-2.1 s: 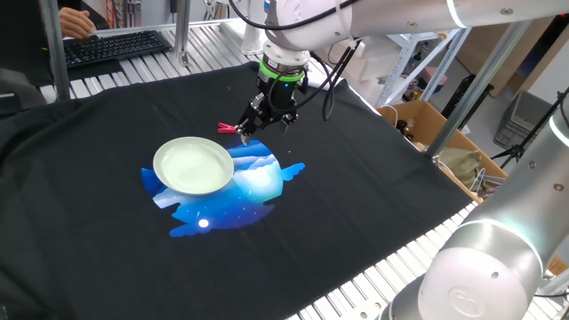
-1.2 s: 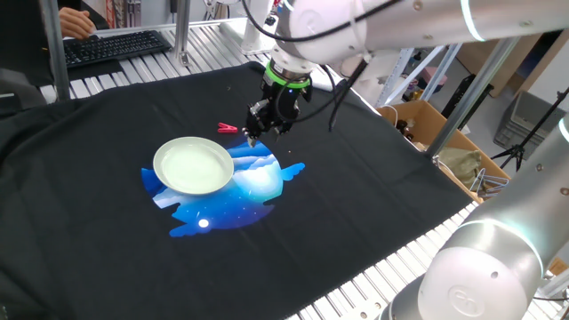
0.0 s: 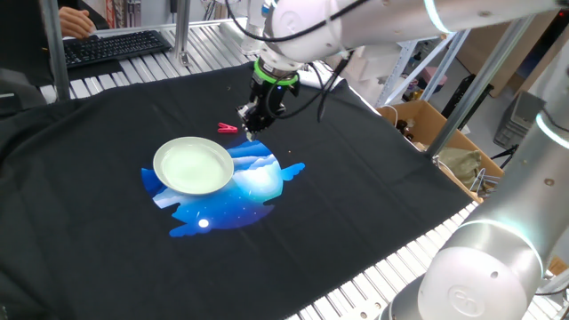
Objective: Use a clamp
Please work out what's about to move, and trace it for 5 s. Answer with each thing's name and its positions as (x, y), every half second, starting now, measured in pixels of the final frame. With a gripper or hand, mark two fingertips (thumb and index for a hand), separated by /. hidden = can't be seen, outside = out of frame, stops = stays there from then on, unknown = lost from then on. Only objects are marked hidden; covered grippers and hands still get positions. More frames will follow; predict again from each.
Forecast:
gripper: (249, 138)/(249, 138) (244, 132)/(244, 132) (238, 128)/(238, 128) (230, 124)/(230, 124) (230, 123)/(230, 123) (230, 123)/(230, 123) (230, 123)/(230, 123) (230, 123)/(230, 123) (230, 123)/(230, 123) (229, 123)/(229, 123) (221, 126)/(227, 124)

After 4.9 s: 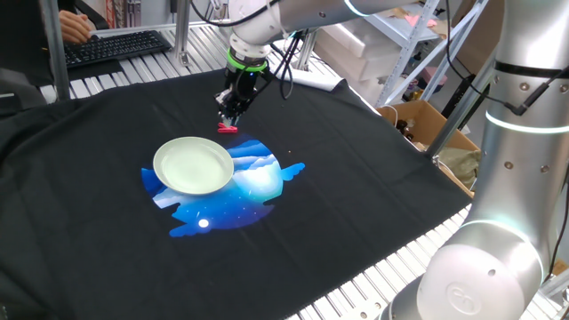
gripper: (228, 124)/(229, 124) (218, 124)/(224, 122) (211, 119)/(216, 116) (210, 118)/(215, 116) (212, 120)/(217, 118) (215, 121)/(220, 119) (219, 120)/(220, 119) (222, 119)/(222, 119) (224, 118)/(224, 118) stops

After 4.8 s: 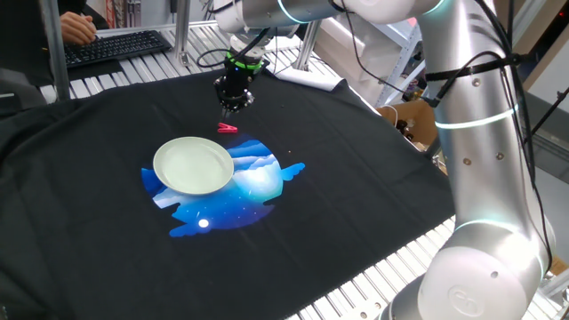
gripper: (227, 116)/(227, 116) (228, 115)/(229, 116) (226, 111)/(231, 120) (226, 115)/(230, 124) (226, 119)/(230, 128) (225, 122)/(226, 127) (221, 120)/(223, 129) stops

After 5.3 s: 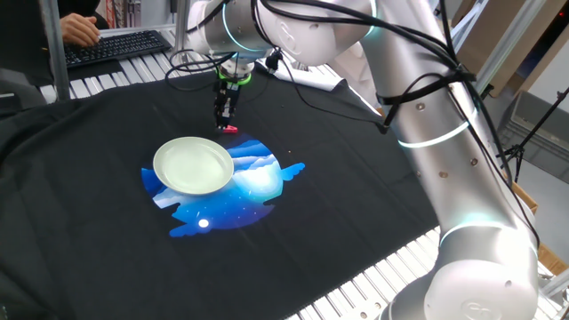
red clothespin: (228, 129) (229, 128) (229, 124) (230, 121) (229, 121) (222, 121) (216, 124) (215, 133) (215, 142) (215, 150) (214, 159)
gripper: (220, 122)/(219, 131) (220, 125)/(220, 128) (220, 123)/(221, 126) (220, 120)/(221, 122) (220, 122)/(222, 124) (217, 124)/(219, 126) (211, 129)/(215, 131) (212, 139)/(215, 139) (212, 149)/(215, 149) (211, 158)/(215, 158) (211, 166)/(215, 166)

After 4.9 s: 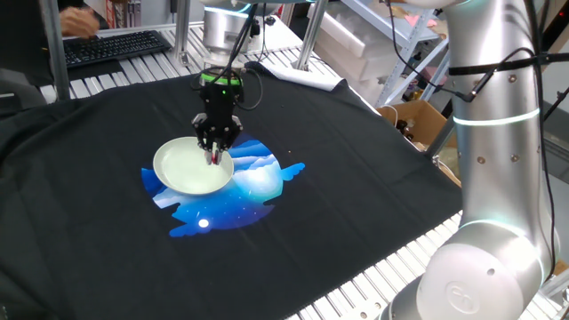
red clothespin: (214, 157) (215, 166) (216, 169) (216, 169) (214, 167) (215, 168) (217, 170) (222, 178) (231, 185) (231, 181) (228, 175)
human hand: (92, 12)/(97, 28) outside outside outside outside (77, 9)/(76, 23) (78, 9)/(80, 23) (79, 11)/(81, 25) stops
gripper: (211, 164)/(215, 164) (211, 173)/(215, 173) (212, 176)/(216, 176) (211, 176)/(215, 176) (210, 174)/(214, 175) (211, 175)/(215, 176) (213, 178)/(217, 179) (220, 185)/(224, 186) (226, 192)/(230, 193) (226, 188)/(230, 189) (224, 182)/(228, 183)

